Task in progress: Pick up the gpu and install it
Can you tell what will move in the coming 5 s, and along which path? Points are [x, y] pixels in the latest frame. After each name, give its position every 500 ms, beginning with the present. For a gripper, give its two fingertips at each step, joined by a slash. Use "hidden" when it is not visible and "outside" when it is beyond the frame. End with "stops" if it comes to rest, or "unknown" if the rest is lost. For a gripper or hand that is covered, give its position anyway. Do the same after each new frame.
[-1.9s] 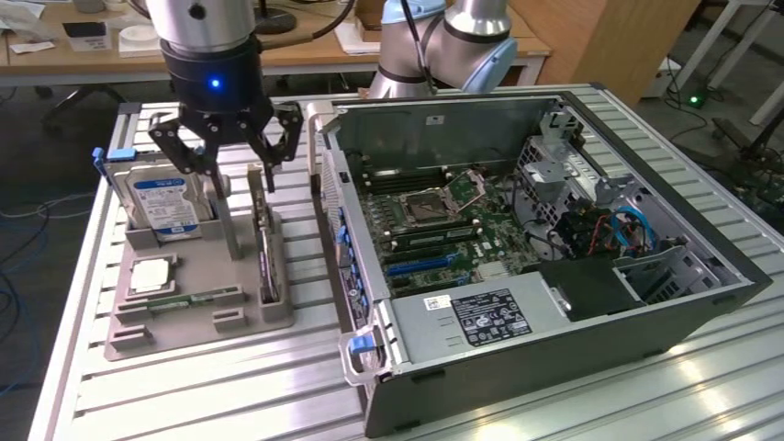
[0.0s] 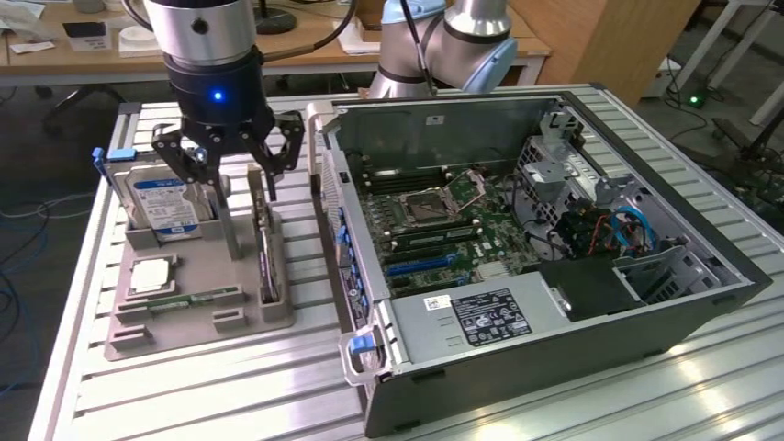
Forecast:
gripper: [270, 196]/[226, 202] [271, 198]/[226, 204] [271, 200]/[227, 206] [271, 202]/[227, 208] [272, 204]/[228, 210] [272, 208]/[228, 214] [273, 211]/[229, 217] [275, 213]/[231, 220] [276, 216]/[233, 222] stops

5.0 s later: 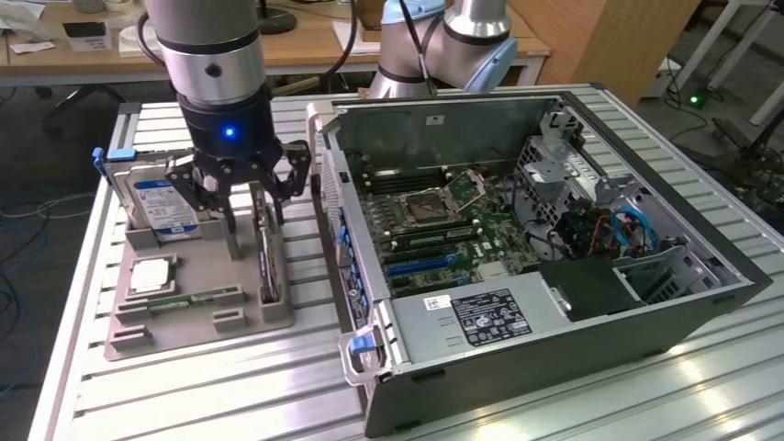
gripper: [278, 220]/[235, 227] [279, 222]/[236, 229] [279, 224]/[237, 231] [281, 226]/[238, 233] [282, 227]/[240, 235] [282, 230]/[241, 237] [283, 233]/[242, 240] [283, 236]/[243, 243] [283, 235]/[243, 242] [282, 238]/[243, 245] [282, 242]/[244, 249]

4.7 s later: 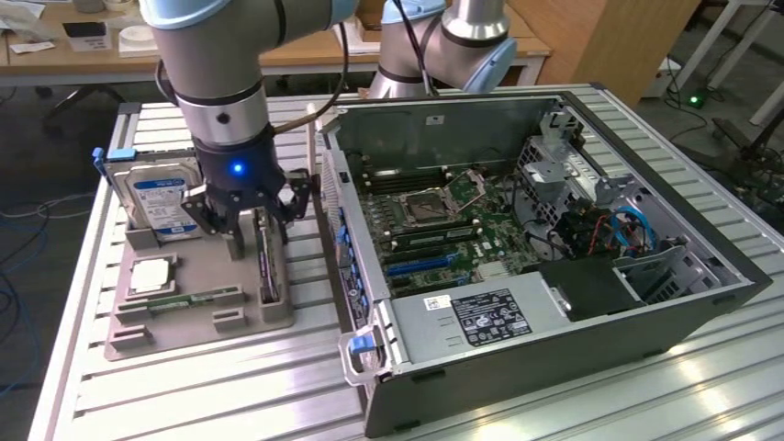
gripper: [282, 240]/[243, 247] [283, 244]/[244, 251] [283, 248]/[245, 255] [284, 252]/[246, 259] [284, 253]/[246, 260] [283, 254]/[248, 260] [277, 256]/[254, 260] stops

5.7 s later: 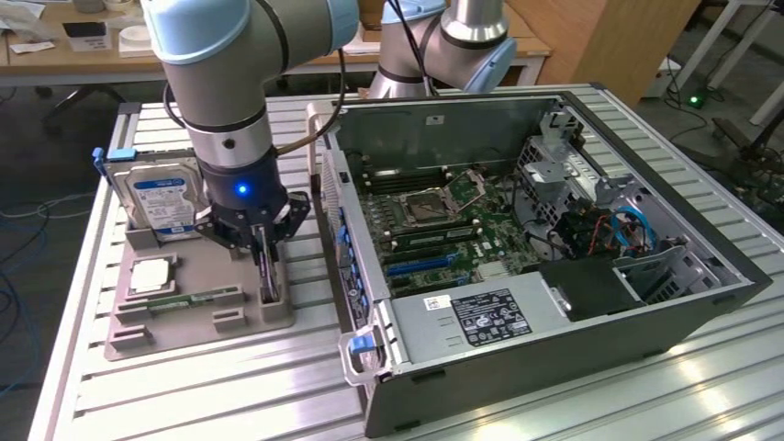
slim graphics card: [263, 246] [263, 244] [263, 242] [263, 239] [262, 237] [261, 232] [260, 226] [259, 221] [259, 214] [257, 208] [255, 202]
gripper: [273, 257]/[260, 259] [273, 257]/[260, 259] [273, 257]/[260, 259] [272, 253]/[259, 256] [271, 247]/[257, 249] [270, 241]/[256, 243] [269, 235]/[255, 238] [268, 229]/[254, 232] [267, 223]/[253, 226] [266, 217]/[251, 219] [265, 210]/[250, 212]

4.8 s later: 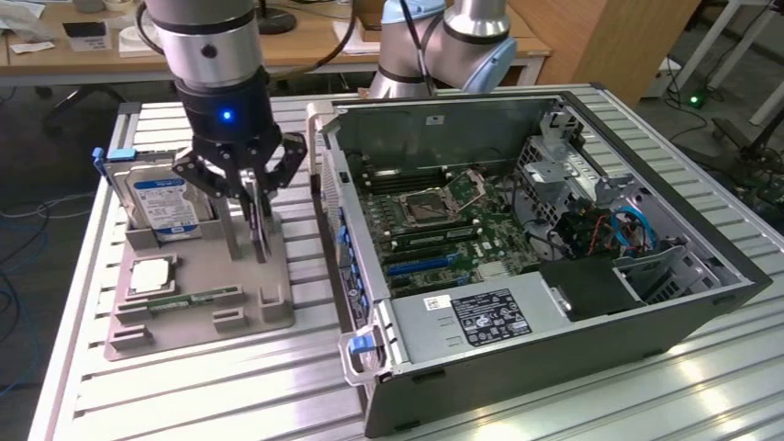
slim graphics card: [256, 205] [254, 197] [253, 189] [251, 182] [250, 173] [248, 165] [246, 156] [245, 146] [242, 138] [240, 129] [239, 124]
gripper: [266, 213]/[250, 215] [264, 206]/[249, 208] [263, 198]/[247, 200] [262, 190]/[246, 193] [261, 182]/[244, 184] [259, 173]/[242, 175] [257, 163]/[240, 165] [256, 153]/[238, 156] [254, 144]/[236, 146] [253, 133]/[234, 135] [252, 128]/[233, 130]

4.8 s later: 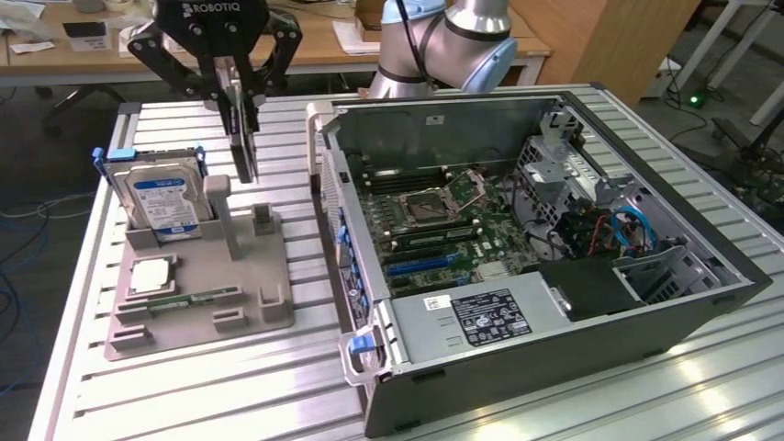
slim graphics card: [239, 124] [240, 124] [247, 123] [258, 121] [264, 121] [268, 121] [281, 120] [292, 120] [303, 119] [313, 118] [325, 117]
gripper: [252, 128]/[233, 131] [252, 128]/[233, 130] [258, 128]/[239, 130] [270, 127]/[251, 129] [275, 127]/[256, 129] [277, 127]/[259, 128] [289, 126]/[271, 127] [300, 125]/[282, 127] [309, 124]/[292, 126] [319, 124]/[302, 125] [328, 123]/[311, 125]

